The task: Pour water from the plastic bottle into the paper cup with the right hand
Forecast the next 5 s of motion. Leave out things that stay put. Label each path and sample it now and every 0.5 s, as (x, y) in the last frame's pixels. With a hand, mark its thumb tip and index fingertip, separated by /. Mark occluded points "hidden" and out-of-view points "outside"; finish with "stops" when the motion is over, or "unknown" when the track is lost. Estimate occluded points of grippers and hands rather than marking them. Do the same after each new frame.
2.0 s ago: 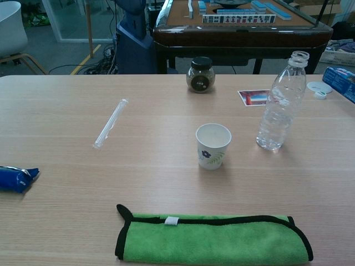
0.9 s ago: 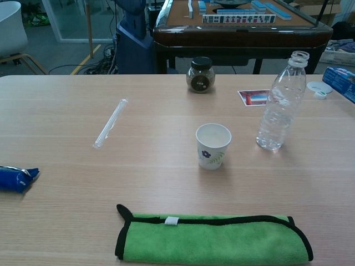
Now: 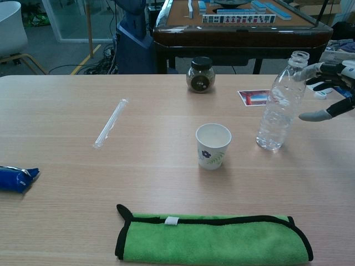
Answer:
clear plastic water bottle: (282, 104) (282, 104) (282, 104) (275, 105) (272, 106) (272, 106) (274, 101) (270, 101) (260, 108) (254, 109) (260, 105)
right robot hand: (300, 116)/(291, 78) (291, 119)/(286, 85) (277, 126)/(273, 91) (264, 126)/(260, 91) (258, 131)/(255, 98) (257, 129)/(259, 100) (258, 125)/(261, 93) (259, 127)/(259, 92) (255, 134)/(248, 99) (255, 135)/(241, 100) (266, 128)/(244, 94)

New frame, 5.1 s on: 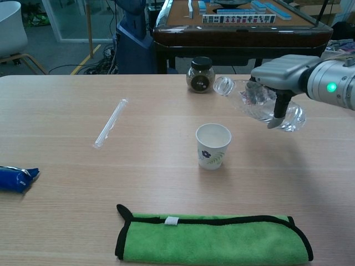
clear plastic water bottle: (261, 104) (268, 105) (268, 103) (270, 103) (271, 100) (266, 102) (265, 103) (266, 103) (267, 101) (272, 91) (281, 98)
right robot hand: (268, 127)/(245, 93) (278, 127)/(252, 94) (281, 123)/(253, 92) (284, 121)/(254, 93) (291, 115)/(258, 90) (288, 114)/(254, 91) (286, 116)/(252, 92) (281, 121)/(252, 94) (270, 126)/(251, 93) (262, 119)/(261, 82) (265, 125)/(270, 88)

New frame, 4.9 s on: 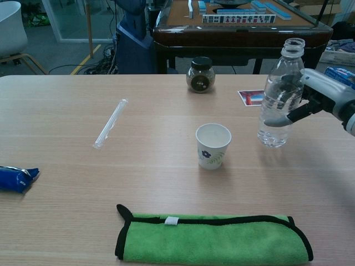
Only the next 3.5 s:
clear plastic water bottle: (281, 95) (280, 108) (281, 116) stops
right robot hand: (265, 122)/(270, 86) (264, 133)/(269, 99) (265, 141)/(269, 106) (267, 143)/(263, 103) (276, 141)/(266, 94) (311, 141)/(295, 90) (354, 136)/(344, 78) outside

